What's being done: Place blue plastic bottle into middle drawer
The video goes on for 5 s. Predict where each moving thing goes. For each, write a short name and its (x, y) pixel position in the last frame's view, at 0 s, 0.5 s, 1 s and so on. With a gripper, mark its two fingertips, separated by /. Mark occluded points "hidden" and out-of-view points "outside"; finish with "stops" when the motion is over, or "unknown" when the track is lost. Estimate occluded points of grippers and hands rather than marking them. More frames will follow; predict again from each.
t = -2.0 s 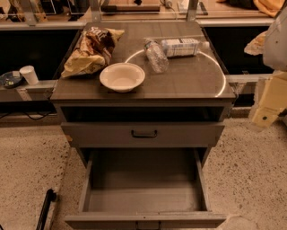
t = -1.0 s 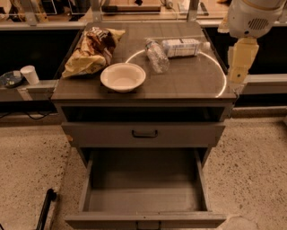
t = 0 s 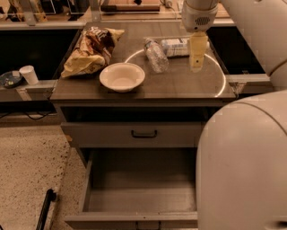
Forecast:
robot gripper with yellow fingers: (196, 71)/(183, 28) (188, 65)/(176, 23) (181, 62)/(171, 21) (178, 63)/(169, 23) (176, 70)/(169, 30) (176, 75)/(171, 35) (177, 76)/(172, 37) (179, 73)/(176, 32) (182, 66)/(178, 26) (183, 69)/(178, 29) (182, 71)/(178, 33)

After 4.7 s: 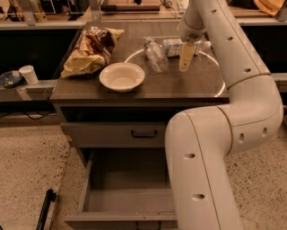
blue-tinted plastic bottle with white label: (185, 48) (185, 48) (185, 49) (183, 50) (183, 53) (187, 59) (191, 62) (194, 64) stops
clear ribbed water bottle: (156, 56) (156, 56) (156, 56) (155, 56) (153, 56) (145, 56) (145, 56) (149, 56) (148, 56) (146, 56) (144, 57)
robot gripper with yellow fingers: (183, 70)/(178, 30) (181, 71)/(177, 34) (179, 72)/(176, 39) (177, 64)/(175, 41) (177, 59)/(174, 44) (179, 68)/(176, 50) (179, 71)/(175, 41) (178, 72)/(175, 31) (177, 70)/(177, 31) (179, 70)/(182, 31) (177, 75)/(183, 36)

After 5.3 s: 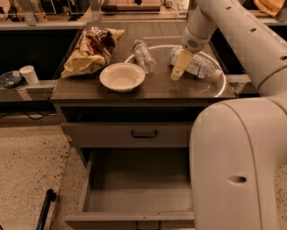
blue-tinted plastic bottle with white label: (195, 63) (195, 63) (196, 63) (198, 66) (197, 67) (195, 65) (194, 66) (186, 79) (177, 98) (168, 115) (161, 128)
robot gripper with yellow fingers: (174, 79)/(183, 40) (173, 85)/(182, 47) (174, 86)/(184, 48) (177, 82)/(186, 51) (179, 75)/(186, 55) (178, 72)/(186, 53) (177, 72)/(186, 53) (169, 86)/(179, 64) (159, 106)/(169, 81) (151, 125)/(161, 98) (146, 139)/(154, 112)

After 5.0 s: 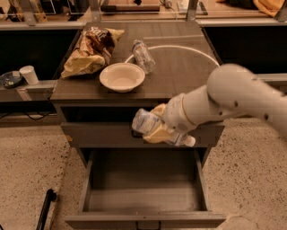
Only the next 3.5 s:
blue-tinted plastic bottle with white label: (161, 128) (154, 155) (155, 161) (152, 170) (148, 180) (146, 184) stops
robot gripper with yellow fingers: (146, 139)/(154, 112) (140, 166)/(146, 140) (141, 171)/(146, 146) (139, 179)/(145, 156) (136, 188)/(141, 166) (135, 192)/(140, 170) stops

